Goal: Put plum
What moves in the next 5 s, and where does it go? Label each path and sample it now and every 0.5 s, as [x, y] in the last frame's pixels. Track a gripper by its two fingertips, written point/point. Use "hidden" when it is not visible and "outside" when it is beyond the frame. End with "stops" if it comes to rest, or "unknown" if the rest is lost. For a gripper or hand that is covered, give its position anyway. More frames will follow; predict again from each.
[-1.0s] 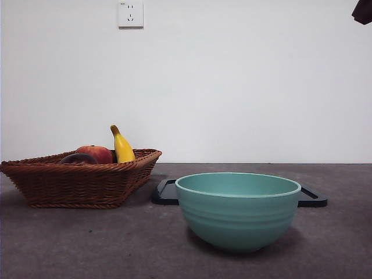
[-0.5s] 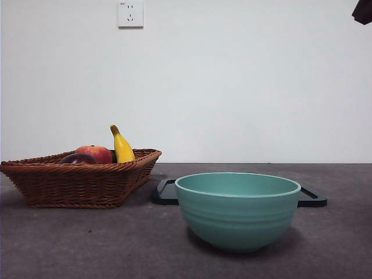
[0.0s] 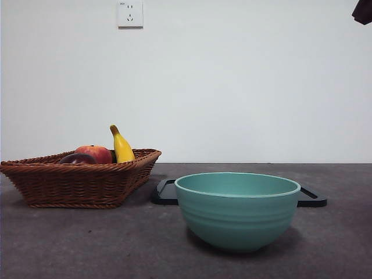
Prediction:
black robot gripper: [355, 19]/[364, 23] [355, 19]/[364, 23] [355, 19]/[364, 23] [355, 19]/[364, 23] [360, 3]/[369, 8] outside outside outside outside outside outside

